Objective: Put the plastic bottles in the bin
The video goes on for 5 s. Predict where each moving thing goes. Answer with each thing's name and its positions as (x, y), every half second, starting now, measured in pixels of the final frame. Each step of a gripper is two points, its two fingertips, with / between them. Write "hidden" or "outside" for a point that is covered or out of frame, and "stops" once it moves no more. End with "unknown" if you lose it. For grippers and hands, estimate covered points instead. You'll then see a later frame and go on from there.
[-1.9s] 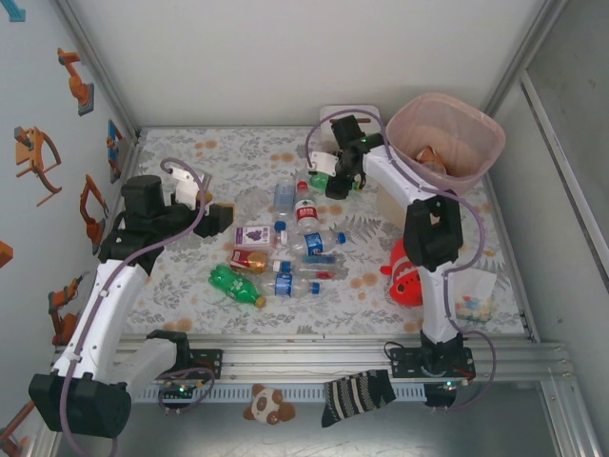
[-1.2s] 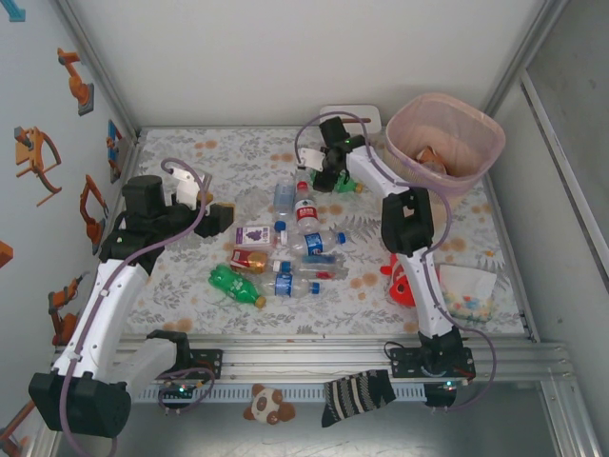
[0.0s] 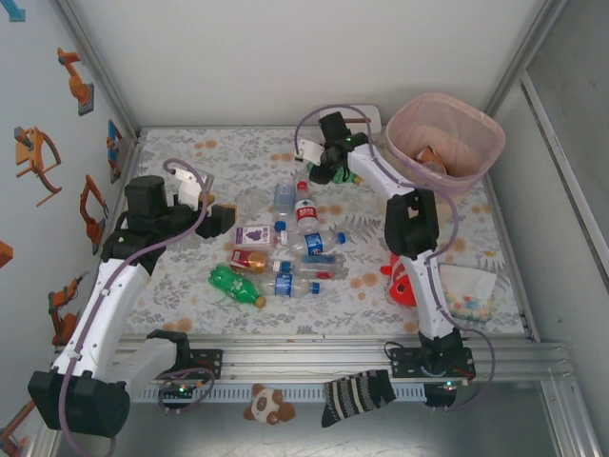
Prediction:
green plastic bottle with yellow cap: (332, 173) (330, 137) (340, 99) (383, 117) (425, 135) hidden hidden hidden hidden hidden hidden
robot's right gripper: (315, 175)/(321, 160) (309, 135)/(319, 120) (320, 92)/(335, 75) (397, 71)/(417, 62) (421, 111)/(439, 108) (412, 151)/(428, 147) (406, 168)/(420, 165) (400, 172)/(422, 166) (407, 156)/(422, 153) (407, 176)/(415, 176) (410, 174)/(419, 174)

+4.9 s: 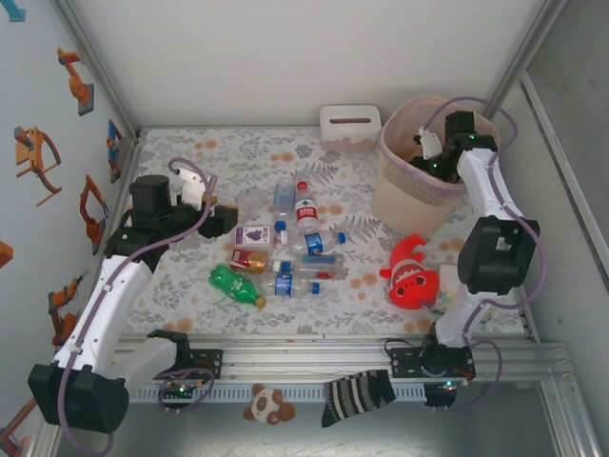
green plastic bottle with yellow cap: (236, 286) (236, 286) (236, 286) (236, 286) (237, 289) (236, 289) (234, 289) (234, 268) (239, 239) (247, 238) (253, 241)
robot's left gripper: (216, 200)/(236, 209) (217, 207)/(237, 214) (196, 233)/(220, 225) (199, 283)/(219, 267) (211, 293)/(228, 272) (215, 293)/(231, 273) (217, 289)/(230, 273) (216, 254)/(230, 243) (231, 217)/(244, 222) (250, 220)/(258, 242) (258, 228)/(262, 254)
robot's right gripper: (408, 178)/(416, 178) (424, 142)/(436, 140) (404, 155)/(417, 153) (376, 170)/(388, 166) (358, 174)/(371, 169) (356, 174)/(369, 168) (353, 174)/(365, 169) (348, 175)/(360, 168) (328, 182)/(339, 171) (297, 208)/(309, 191) (281, 266)/(285, 232)

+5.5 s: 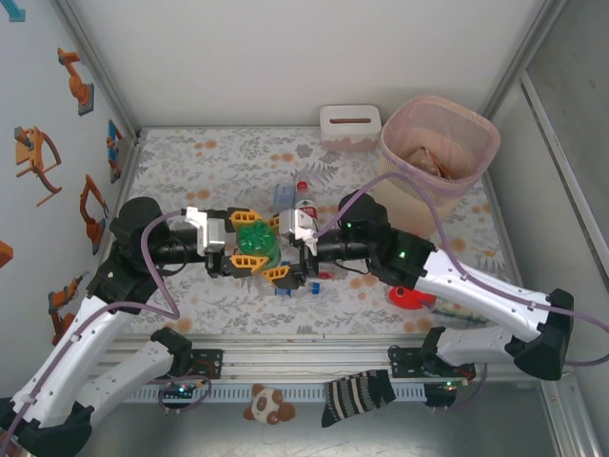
green plastic bottle with yellow cap: (258, 245) (260, 242) (266, 237) (311, 198) (400, 114) (448, 108) (437, 151) (438, 163) stops
robot's left gripper: (265, 226)/(266, 255) (267, 224)/(268, 254) (264, 217)/(267, 257) (252, 201)/(264, 240) (233, 190)/(259, 215) (234, 192)/(260, 211) (239, 199)/(266, 210) (239, 203)/(265, 213) (238, 203)/(264, 212) (236, 203)/(263, 212) (227, 207)/(254, 209)
robot's right gripper: (262, 270)/(265, 233) (258, 264)/(260, 236) (261, 261)/(263, 236) (294, 207)/(306, 188) (383, 121)/(404, 118) (438, 106)/(456, 115) (429, 153)/(445, 161) (426, 168)/(442, 174) (420, 168)/(448, 177) (423, 147)/(448, 156) (436, 137)/(457, 145)

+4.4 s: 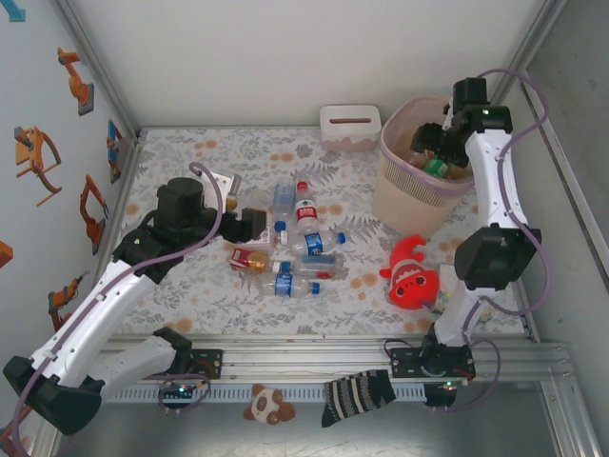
bottle with red and gold label: (252, 260) (252, 260) (252, 260) (252, 260) (252, 260) (250, 262) (247, 262) (234, 252) (222, 221) (240, 205) (257, 204)
robot's left gripper: (236, 203)/(263, 212) (232, 204)/(258, 209) (217, 235)/(238, 223) (226, 261)/(242, 241) (237, 268)/(251, 245) (237, 273)/(249, 251) (233, 269)/(242, 250) (219, 257)/(228, 240) (202, 219)/(214, 206) (224, 192)/(238, 196) (249, 188)/(256, 203)
robot's right gripper: (420, 148)/(448, 159) (432, 139)/(452, 147) (444, 136)/(465, 146) (445, 138)/(466, 148) (446, 138)/(467, 147) (448, 137)/(469, 147) (448, 137)/(469, 147) (450, 137)/(471, 147) (431, 133)/(449, 139) (378, 142)/(391, 133) (324, 188)/(329, 165)

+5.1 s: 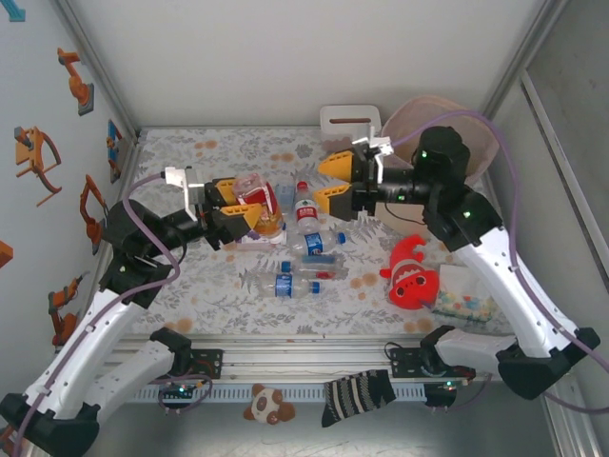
bottle with red and gold label: (260, 205) (268, 208) (268, 208) (267, 207) (266, 205) (280, 192) (318, 159) (411, 119) (433, 134) (419, 142) (411, 144)
robot's left gripper: (253, 188)/(258, 205) (264, 189)/(267, 209) (265, 189)/(268, 210) (264, 188)/(268, 210) (264, 187)/(267, 210) (260, 183)/(266, 213) (253, 183)/(261, 214) (253, 184)/(261, 214) (252, 185)/(261, 214) stops
robot's right gripper: (315, 193)/(320, 170) (284, 224)/(286, 194) (271, 227)/(273, 196) (271, 227)/(272, 201) (271, 224)/(272, 203) (270, 221)/(272, 202) (313, 174)/(323, 160) (399, 126)/(419, 122) (426, 137)/(443, 140) (411, 139)/(422, 150) (405, 138)/(414, 150)

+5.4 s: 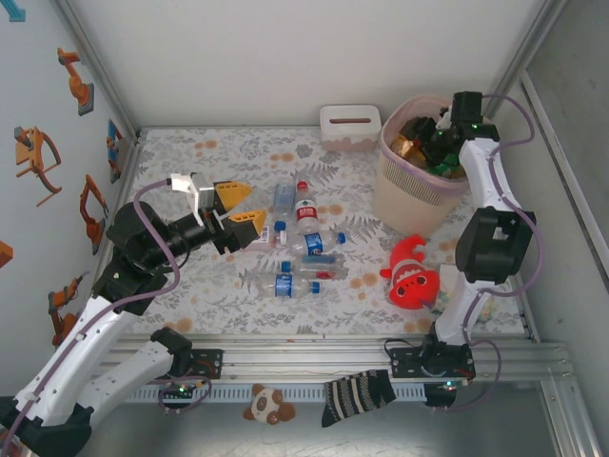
bottle with red and gold label: (408, 143) (408, 142) (408, 142) (409, 146) (409, 150) (410, 154) stops
robot's left gripper: (248, 189)/(262, 210) (248, 191)/(263, 211) (248, 191)/(263, 211) (247, 192)/(263, 212) (250, 192)/(266, 210) (250, 191)/(268, 206) (250, 201)/(272, 210) (235, 204)/(256, 217) (232, 195)/(251, 208) (232, 205)/(250, 216) (236, 212)/(250, 221)
robot's right gripper: (405, 135)/(418, 153) (420, 128)/(435, 144) (428, 118)/(433, 121) (414, 135)/(418, 137) (404, 150)/(409, 152) (413, 150)/(419, 153) (435, 130)/(442, 133) (437, 141)/(444, 144) (439, 144)/(447, 147) (439, 146)/(447, 149) (437, 149)/(444, 152)

